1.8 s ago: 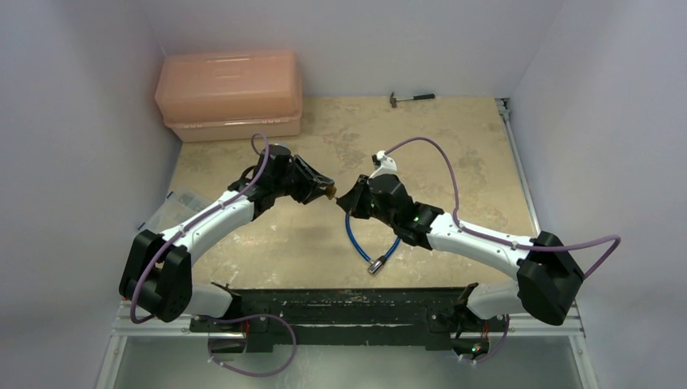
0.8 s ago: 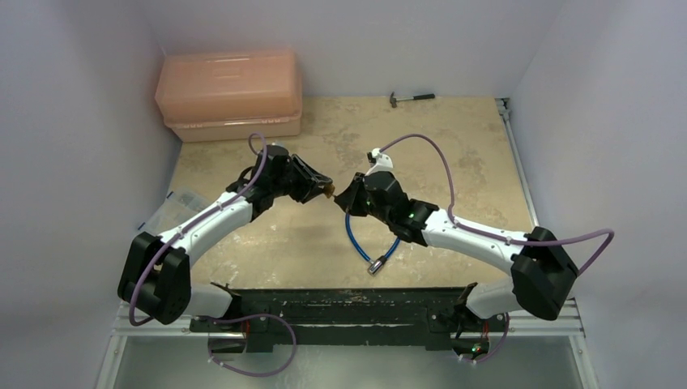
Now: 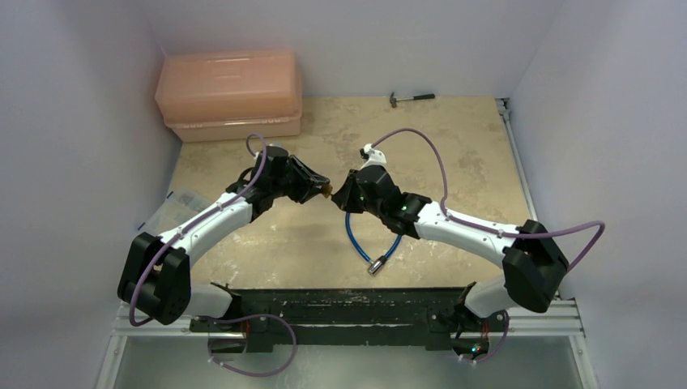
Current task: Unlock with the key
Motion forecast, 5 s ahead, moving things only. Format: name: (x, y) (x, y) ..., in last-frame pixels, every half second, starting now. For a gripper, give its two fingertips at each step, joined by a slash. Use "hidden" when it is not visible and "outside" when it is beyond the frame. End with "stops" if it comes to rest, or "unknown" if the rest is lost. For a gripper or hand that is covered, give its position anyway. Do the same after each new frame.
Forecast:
robot's right gripper: (334, 196)/(337, 196) (334, 196)/(336, 196) (332, 193)/(335, 193) (331, 192)/(334, 192) (328, 193)/(330, 193) (318, 198)/(331, 196) (330, 198)/(334, 197) (333, 197)/(334, 197) (331, 197)/(332, 197) (331, 197)/(332, 197) (330, 190)/(331, 191)

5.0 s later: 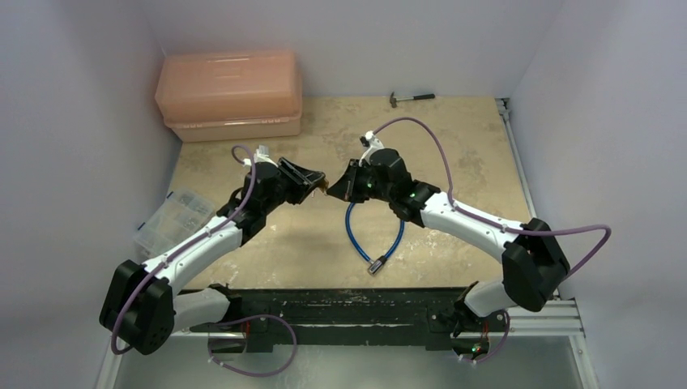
robot's right gripper: (330, 190)/(331, 190) (330, 188)/(330, 188) (328, 185)/(329, 185) (327, 184)/(328, 185) (326, 183)/(326, 184) (336, 190)/(341, 190) (339, 203)/(356, 196) (330, 181)/(348, 176) (330, 179)/(342, 176) (328, 182)/(340, 178) (331, 181)/(333, 180)

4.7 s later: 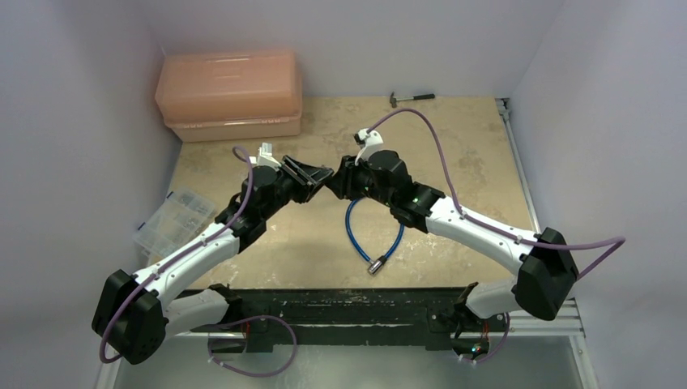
brass padlock: (328, 176) (334, 178) (338, 180) (337, 184) (339, 190) (338, 199) (335, 205) (336, 196) (339, 193) (338, 190) (340, 183)
robot's left gripper: (327, 178)/(331, 170) (325, 181)/(332, 170) (329, 174)/(335, 165) (336, 176)/(339, 171) (333, 194)/(343, 182) (322, 174)/(331, 171) (326, 165)/(329, 177) (328, 177)/(326, 192) (328, 179)/(328, 191) (329, 184)/(329, 186) (323, 181)/(330, 191)
robot's right gripper: (328, 181)/(336, 179) (331, 182)/(334, 181) (340, 188)/(343, 186) (337, 191)/(340, 189) (341, 195)/(344, 193) (344, 203)/(347, 200) (339, 212)/(340, 209) (341, 194)/(342, 191) (341, 196)/(342, 193) (339, 192)/(340, 190) (340, 188)/(341, 185)

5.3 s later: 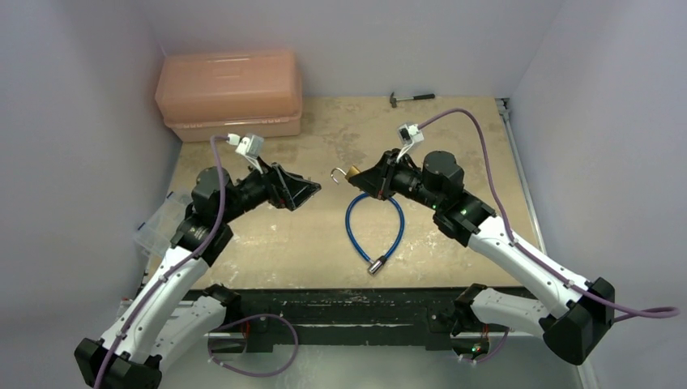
robot's left gripper: (302, 177)/(319, 184) (275, 197)/(301, 196) (257, 207)/(286, 202) (254, 206)/(283, 200) (254, 206)/(283, 200) (254, 205)/(282, 200) stops
robot's right gripper: (352, 176)/(355, 175) (359, 178)/(362, 178) (351, 166)/(353, 167) (350, 169)/(352, 171) (348, 165)/(356, 171) (360, 159)/(372, 166) (370, 160)/(393, 165) (351, 204)/(379, 202) (306, 180)/(331, 171) (296, 185)/(315, 173) (303, 187)/(315, 179)

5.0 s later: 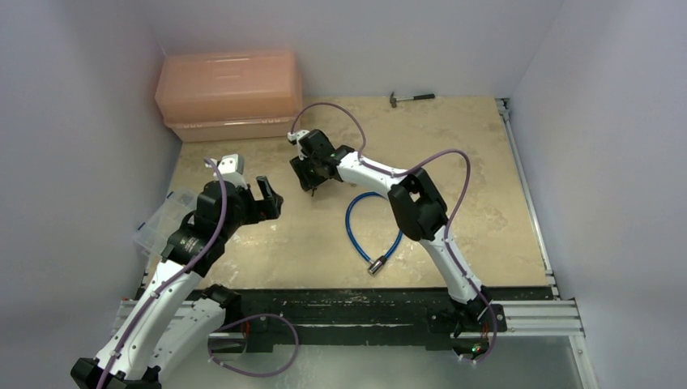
bunch of small silver keys: (311, 187) (311, 187) (311, 187) (312, 187) (321, 200) (332, 207) (332, 210) (322, 210) (315, 209) (313, 209) (310, 205)
robot's left gripper: (250, 202)/(281, 198) (247, 200)/(278, 196) (246, 199)/(277, 195) (246, 199)/(277, 195) (247, 199)/(278, 195) (258, 200)/(286, 195) (297, 214)/(305, 196) (307, 204)/(303, 185) (311, 190)/(307, 178) stops
robot's right gripper: (304, 186)/(315, 179) (309, 185)/(317, 181) (313, 188)/(321, 183) (314, 184)/(315, 183) (321, 197)/(322, 197) (331, 202)/(332, 202) (333, 203)/(334, 202) (318, 201)/(318, 200) (310, 203)/(310, 203) (308, 201)/(308, 200) (307, 197)/(307, 196)

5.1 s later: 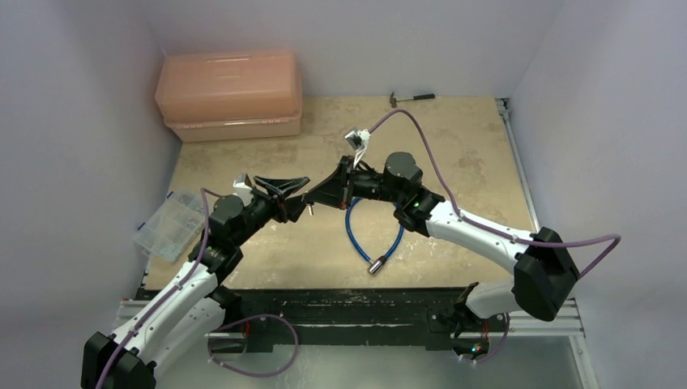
robot's left gripper: (312, 193)/(307, 178) (309, 191)/(305, 180) (307, 190)/(305, 183) (305, 192)/(304, 187) (303, 190)/(303, 189) (298, 187)/(298, 186) (296, 183)/(297, 182) (311, 186)/(312, 186) (319, 183)/(319, 184) stops
robot's right gripper: (305, 195)/(305, 195) (301, 198)/(302, 197) (305, 199)/(305, 198) (306, 201)/(306, 200) (308, 205)/(308, 205) (309, 213)/(316, 203) (312, 217)/(320, 206) (313, 215)/(318, 205) (311, 212)/(315, 204) (309, 211)/(311, 205) (308, 210)/(309, 208)

